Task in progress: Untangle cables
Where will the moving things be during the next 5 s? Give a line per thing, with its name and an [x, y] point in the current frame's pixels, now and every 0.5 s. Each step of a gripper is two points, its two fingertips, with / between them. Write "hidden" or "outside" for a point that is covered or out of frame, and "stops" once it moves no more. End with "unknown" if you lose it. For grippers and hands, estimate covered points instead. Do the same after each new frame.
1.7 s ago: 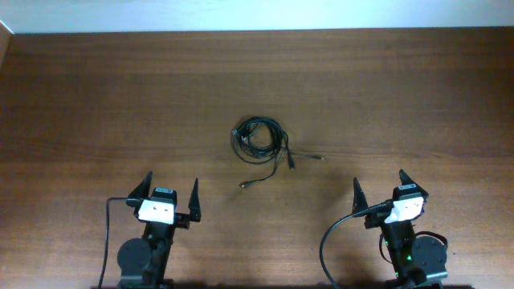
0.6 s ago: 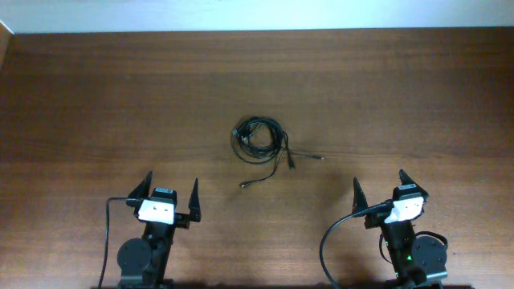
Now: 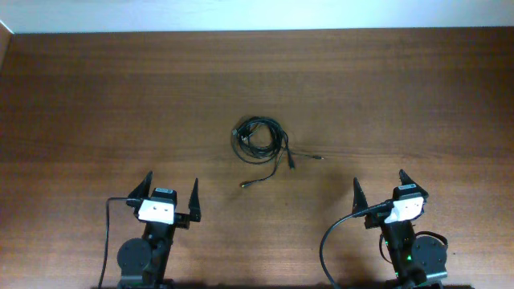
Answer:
robot's left gripper: [152, 173]/[195, 179] [152, 173]/[195, 179] [152, 173]/[195, 179] [106, 202]/[173, 220] [100, 120]/[166, 143] [201, 125]/[201, 125] [236, 124]/[239, 125] [245, 124]/[254, 127] [246, 136]/[246, 136] stops
robot's right gripper: [357, 179]/[399, 172] [357, 179]/[399, 172] [357, 179]/[399, 172] [372, 200]/[423, 176] [410, 167]/[475, 137] [347, 120]/[351, 120] [315, 127]/[317, 127] [299, 133]/[304, 133] [296, 133]/[307, 133] [264, 143]/[272, 145] [246, 143]/[256, 146]

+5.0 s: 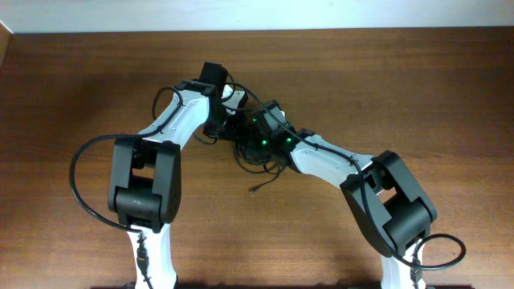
tangled black cables: [260, 153] [260, 151] [266, 153] [273, 156] [275, 157] [273, 157] stops
robot's left gripper: [243, 137]/[243, 137] [243, 137]/[243, 137] [237, 136]/[252, 138] [253, 137]/[253, 137] [261, 136]/[261, 136] [252, 136]/[258, 137] [247, 136]/[253, 137] [246, 136]/[253, 138] [245, 137]/[253, 138] [248, 137]/[258, 139] [256, 141]/[261, 142]
robot's right gripper: [246, 143]/[256, 146] [278, 133]/[284, 134] [278, 143]/[294, 145] [281, 141]/[301, 143] [288, 148]/[310, 151] [304, 139]/[317, 142] [264, 149]/[270, 150] [265, 170]/[275, 171] [284, 167]/[306, 167] [299, 139]/[315, 138] [291, 141]/[307, 140]

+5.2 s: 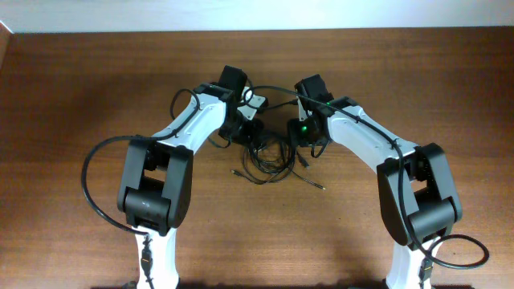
tangled black cables: [271, 158] [271, 158] [271, 158] [270, 155] [269, 146] [267, 143] [264, 144] [262, 145] [260, 144] [255, 138] [254, 142]
robot's left gripper: [258, 141]/[258, 141] [258, 141]/[258, 141] [258, 141]/[258, 141] [255, 140]/[256, 141] [228, 136]/[228, 136] [200, 142]/[215, 132] [209, 141]/[219, 135] [197, 144]/[221, 128] [197, 143]/[221, 128] [198, 143]/[223, 126] [199, 143]/[224, 125]
robot's right gripper: [289, 139]/[306, 138] [293, 136]/[305, 135] [295, 142]/[306, 141] [305, 144]/[317, 142] [370, 148]/[380, 152] [371, 156]/[387, 164] [268, 134]/[286, 139] [234, 123]/[242, 127] [242, 129]/[244, 130] [237, 111]/[237, 111] [250, 145]/[256, 144]

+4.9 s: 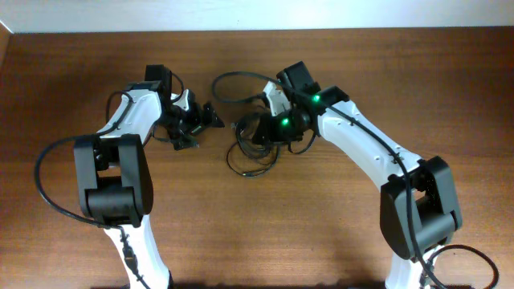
robot's right gripper: [254, 141]/[257, 141] [240, 146]/[249, 144] [240, 151]/[250, 149] [241, 157]/[246, 156] [248, 160]/[249, 159] [246, 162]/[259, 164] [235, 195]/[249, 195] [242, 166]/[257, 173] [247, 162]/[254, 170] [249, 168]/[250, 169] [261, 154]/[261, 154]

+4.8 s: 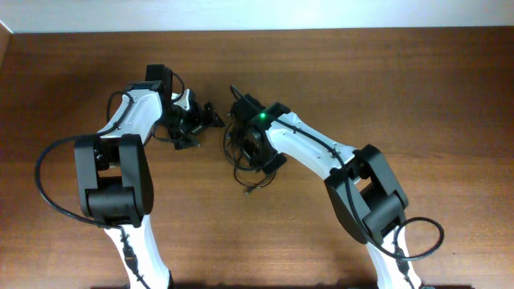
tangled black cables: [251, 149] [267, 153] [284, 157] [281, 145] [272, 157] [272, 157] [272, 157] [274, 158] [269, 158] [268, 156] [275, 154]
robot's left gripper: [200, 142]/[225, 125] [203, 141]/[227, 124] [204, 140]/[228, 123] [233, 122]/[243, 116] [248, 118]/[247, 118] [227, 140]/[248, 133] [232, 144]/[242, 141] [252, 146]/[252, 146] [238, 136]/[238, 136] [233, 135]/[233, 135] [209, 144]/[209, 144]
robot's right gripper: [257, 167]/[257, 168] [278, 138]/[278, 138] [289, 101]/[289, 101] [288, 45]/[288, 45] [298, 60]/[298, 60] [292, 117]/[316, 117] [277, 152]/[299, 151] [276, 155]/[298, 154] [248, 173]/[268, 169] [272, 199]/[272, 199] [340, 163]/[341, 163]

